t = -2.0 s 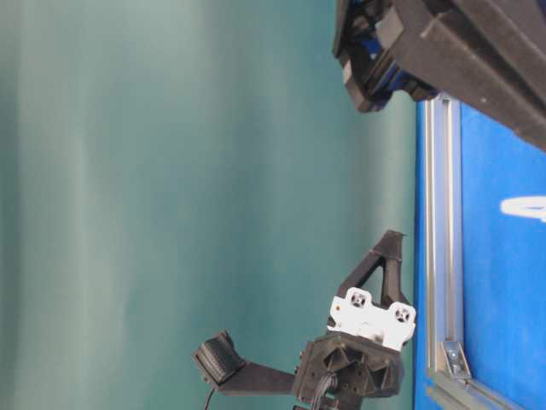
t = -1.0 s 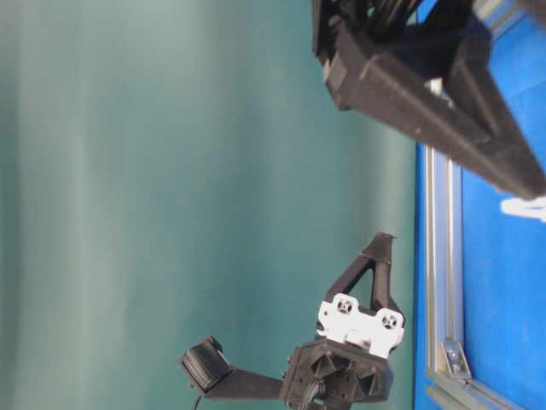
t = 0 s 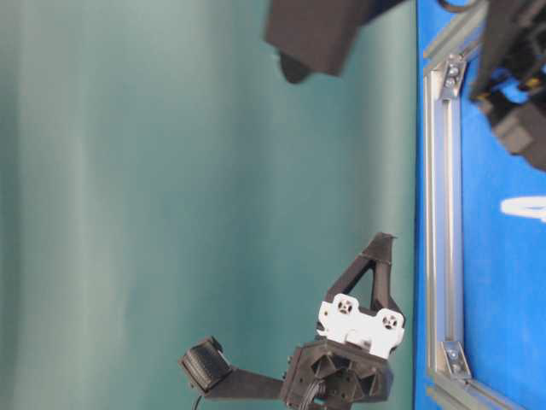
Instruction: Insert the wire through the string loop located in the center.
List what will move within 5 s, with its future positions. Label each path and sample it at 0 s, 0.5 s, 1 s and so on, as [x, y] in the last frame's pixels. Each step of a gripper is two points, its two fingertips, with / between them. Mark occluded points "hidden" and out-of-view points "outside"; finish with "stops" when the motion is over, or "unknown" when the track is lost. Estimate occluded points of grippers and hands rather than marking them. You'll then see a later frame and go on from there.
right gripper: [544, 222]/[544, 225] [544, 222]/[544, 231] [544, 222]/[544, 228] [544, 187]/[544, 191] [544, 169]/[544, 172] [544, 157]/[544, 159] [544, 130]/[544, 133] [544, 100]/[544, 102] [544, 69]/[544, 72] outside outside

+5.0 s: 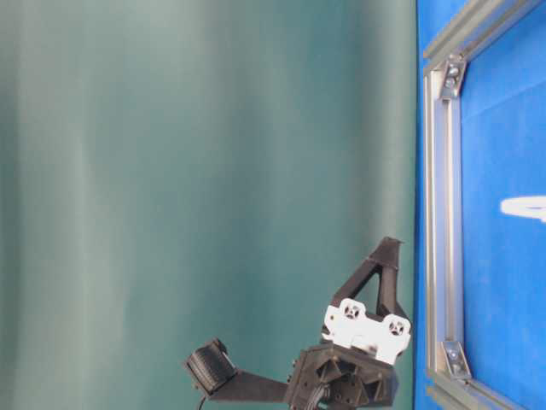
black USB cable: hidden [515, 108] [518, 113] [518, 115] [517, 116] [516, 117] [516, 117] [521, 124] [541, 157] [543, 213] [543, 228]
right gripper: outside [500, 38]/[507, 36] [503, 47]/[510, 44] [504, 49]/[511, 46] [504, 51]/[510, 48] [503, 52]/[509, 49] [502, 52]/[509, 49] [509, 64]/[515, 61] [537, 118]/[542, 115] [539, 184]/[544, 181] [539, 199]/[544, 196]

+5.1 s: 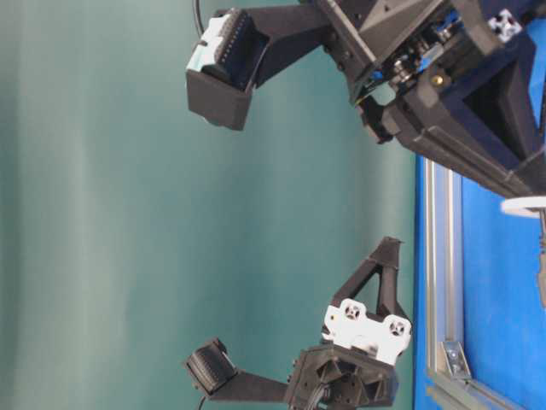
left gripper: [392, 238]/[396, 239] [403, 238]/[408, 239] [432, 240]/[438, 242] [450, 247]/[464, 247] [451, 248]/[482, 248] [486, 251]/[523, 251] [508, 255]/[535, 256] [531, 259]/[544, 260] [533, 258]/[544, 260] stops

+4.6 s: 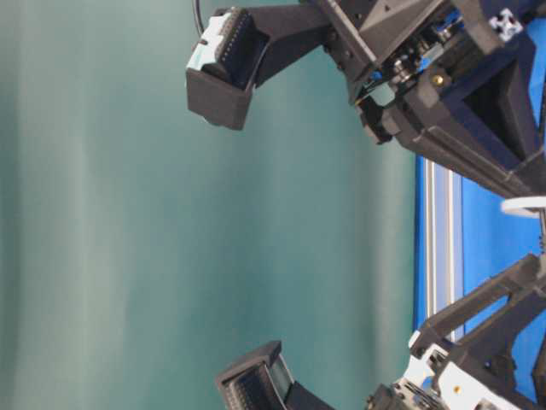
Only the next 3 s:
black USB cable: [543, 229] [540, 223] [537, 217] [535, 221] [533, 267] [532, 313] [531, 351]
right gripper: [539, 200]/[544, 197] [532, 200]/[544, 192] [525, 199]/[544, 188] [520, 199]/[544, 184] stops

